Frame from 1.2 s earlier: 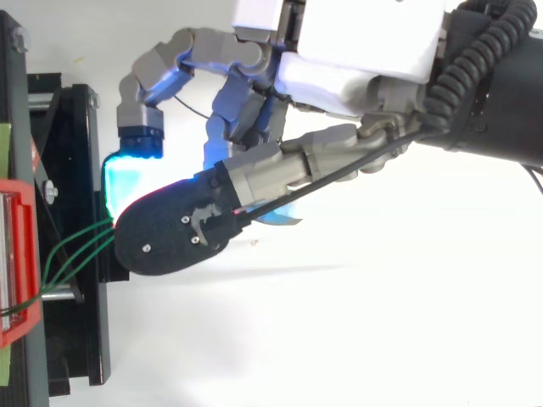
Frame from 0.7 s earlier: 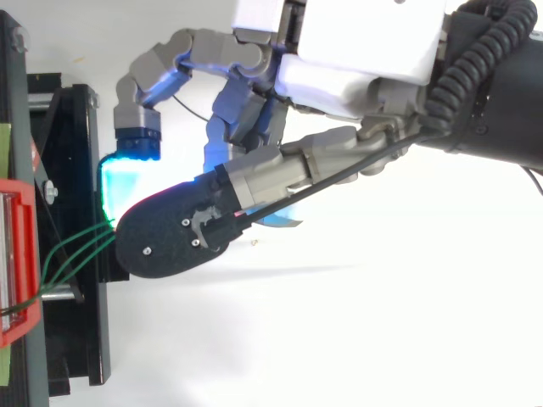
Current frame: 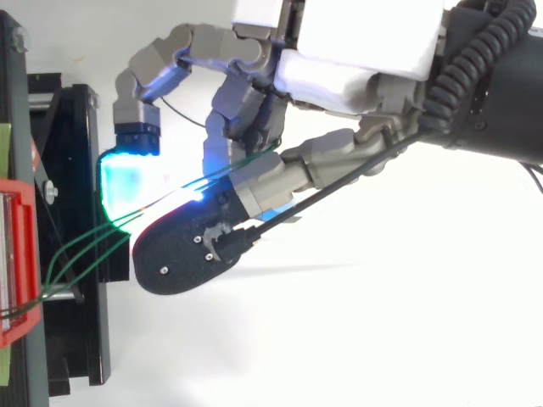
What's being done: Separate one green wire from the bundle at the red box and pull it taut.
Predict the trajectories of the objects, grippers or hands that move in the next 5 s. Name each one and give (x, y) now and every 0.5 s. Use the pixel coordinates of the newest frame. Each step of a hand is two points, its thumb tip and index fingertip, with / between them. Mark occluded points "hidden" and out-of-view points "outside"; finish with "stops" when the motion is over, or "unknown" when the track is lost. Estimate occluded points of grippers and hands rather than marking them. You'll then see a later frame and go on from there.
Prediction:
green wire: (146, 207) (146, 213) (145, 213) (144, 212) (141, 221) (140, 220) (138, 229) (137, 234) (137, 236) (136, 238) (135, 241)
green wire: (143, 213) (143, 219) (143, 218) (140, 219) (137, 231) (137, 232) (135, 240) (134, 245) (133, 250) (132, 255) (129, 269)
green wire: (143, 226) (143, 231) (143, 231) (140, 228) (137, 235) (137, 236) (135, 244) (134, 250) (133, 255) (132, 260) (129, 273)
robot hand: (140, 248)/(127, 225) (133, 237)/(132, 231) (132, 238)/(130, 231) (130, 238)/(127, 229) (131, 252)/(124, 238) (133, 252)/(125, 236) (125, 246)/(123, 242) (123, 246)/(123, 246) (123, 251)/(124, 249) (124, 255)/(126, 252) (127, 259)/(126, 254)

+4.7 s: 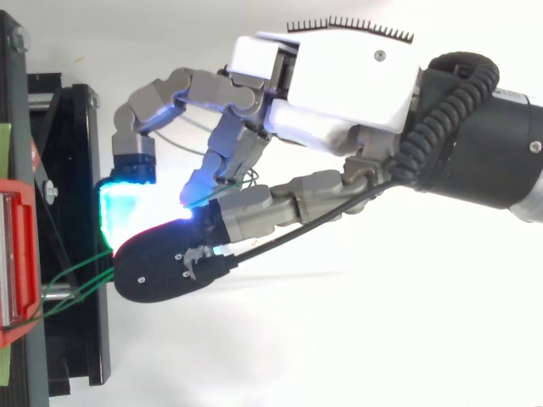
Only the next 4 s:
green wire: (136, 239) (134, 242) (146, 248) (165, 238) (168, 242) (168, 249) stops
green wire: (132, 257) (127, 277) (132, 271) (142, 275) (144, 283) (144, 289) (144, 292) (144, 292) (144, 296)
green wire: (132, 262) (127, 281) (132, 274) (139, 279) (140, 287) (140, 293) (140, 295) stops
robot hand: (124, 257)/(126, 253) (129, 261)/(126, 256) (160, 254)/(158, 249) (217, 231)/(210, 232) (222, 235)/(213, 234) (215, 246)/(206, 241) (211, 253)/(201, 245) stops

